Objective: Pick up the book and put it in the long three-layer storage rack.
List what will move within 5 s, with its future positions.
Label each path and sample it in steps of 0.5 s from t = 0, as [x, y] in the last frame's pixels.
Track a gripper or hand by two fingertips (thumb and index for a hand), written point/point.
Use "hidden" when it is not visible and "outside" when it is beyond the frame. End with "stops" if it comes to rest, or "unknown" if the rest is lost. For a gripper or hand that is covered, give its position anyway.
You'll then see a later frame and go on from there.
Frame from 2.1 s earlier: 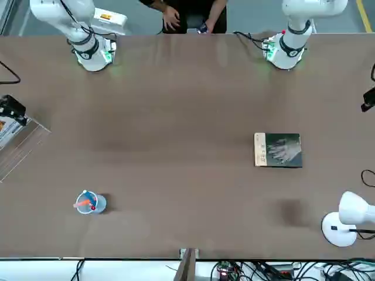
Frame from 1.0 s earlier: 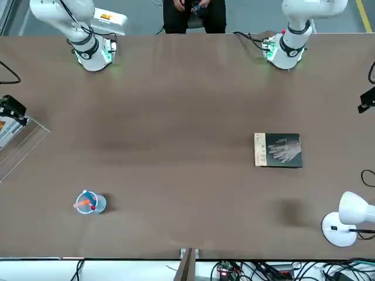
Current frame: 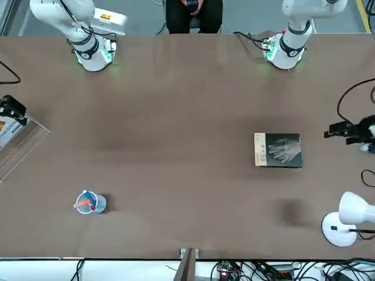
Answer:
right gripper: [325, 135]/[346, 142] [313, 140]/[333, 149] [307, 140]/[324, 149] [302, 141]/[317, 151] [297, 142]/[310, 153] [296, 143]/[307, 154] [297, 144]/[308, 155] [297, 147]/[307, 157] [295, 148]/[304, 158] stops
human hand on the left: [188, 1]/[187, 6] [182, 1]/[180, 5] [175, 0]/[172, 4] [175, 0]/[173, 4] [175, 0]/[173, 4] [175, 0]/[173, 4] [176, 0]/[174, 4] [179, 1]/[175, 5] stops
human hand on the right: [197, 9]/[192, 15] [193, 5]/[190, 11] [185, 3]/[182, 7] [190, 3]/[186, 6] [191, 4]/[191, 8] [193, 5]/[196, 9] outside outside outside outside outside

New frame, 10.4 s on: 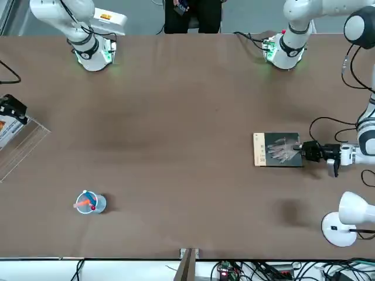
dark green book with hands on the cover: [277, 149] [277, 149] [276, 149] [276, 149] [276, 148] [276, 146] [267, 146] [258, 146] [246, 147] [231, 152] [214, 152]
left gripper: [26, 108]/[26, 124] [26, 108]/[26, 124] [26, 108]/[26, 124] [26, 108]/[26, 124] [26, 108]/[26, 124] [29, 108]/[29, 123] [32, 107]/[33, 122] [36, 106]/[37, 120] [40, 105]/[43, 118] [46, 105]/[52, 115] [58, 106]/[60, 114]
right gripper: [294, 148]/[298, 153] [294, 148]/[297, 152] [294, 147]/[297, 151] [294, 147]/[297, 150] [295, 145]/[297, 149] [295, 144]/[297, 148] [288, 145]/[290, 148] [280, 145]/[282, 149] [270, 147]/[271, 151] [255, 151]/[257, 154] [238, 151]/[240, 154]

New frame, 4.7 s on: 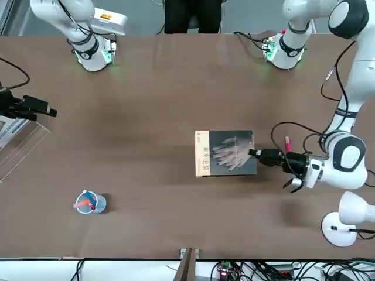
dark green book with hands on the cover: [226, 153] [207, 152] [187, 148] [166, 142] [153, 139] [142, 137] [135, 135] [128, 133] [123, 131] [118, 131] [115, 130]
left gripper: [49, 105]/[56, 114] [64, 107]/[62, 114] [74, 109]/[68, 114] [77, 109]/[74, 117] [78, 110]/[81, 117] [82, 114]/[88, 120] [83, 117]/[90, 123] [83, 121]/[91, 126] [85, 121]/[95, 126] stops
right gripper: [249, 152]/[251, 155] [230, 150]/[232, 153] [211, 146]/[212, 149] [189, 140]/[191, 143] [176, 136]/[178, 140] [164, 133]/[166, 137] [156, 131]/[158, 134] [149, 128]/[151, 131] [143, 126]/[145, 129] [139, 125]/[142, 129] [137, 125]/[139, 128]

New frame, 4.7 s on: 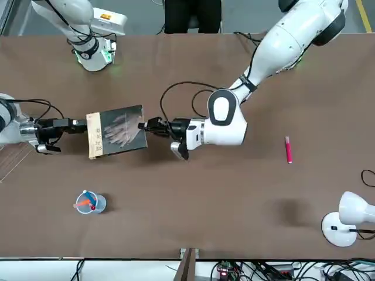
dark green book with hands on the cover: [117, 131] [114, 130] [114, 130] [114, 130] [114, 130] [114, 130] [114, 130] [115, 131] [115, 131] [101, 135] [84, 138]
left gripper: [87, 122]/[96, 127] [87, 122]/[96, 127] [84, 121]/[93, 126] [85, 120]/[94, 125] [86, 119]/[95, 125] [95, 119]/[101, 124] [103, 119]/[104, 124] [104, 119]/[104, 123] [105, 119]/[104, 122] [91, 123]/[90, 126] [74, 124]/[73, 127]

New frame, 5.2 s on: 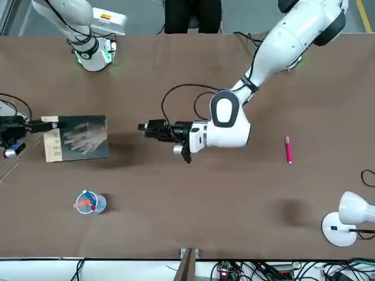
dark green book with hands on the cover: [76, 138] [46, 137] [25, 135] [10, 132] [3, 132] [0, 131] [0, 131] [0, 131] [0, 131] [0, 132] [0, 134]
left gripper: [66, 124]/[65, 127] [38, 124]/[37, 127] [16, 122]/[15, 125] [2, 119]/[2, 122] outside outside outside outside outside outside outside
right gripper: [138, 127]/[145, 135] [159, 140]/[167, 150] [175, 143]/[187, 154] [204, 146]/[220, 159] [226, 149]/[244, 161] [249, 151]/[268, 162] [266, 152]/[286, 162] [283, 153]/[303, 162] [298, 150]/[321, 159] [311, 140]/[336, 146] [323, 127]/[351, 129]

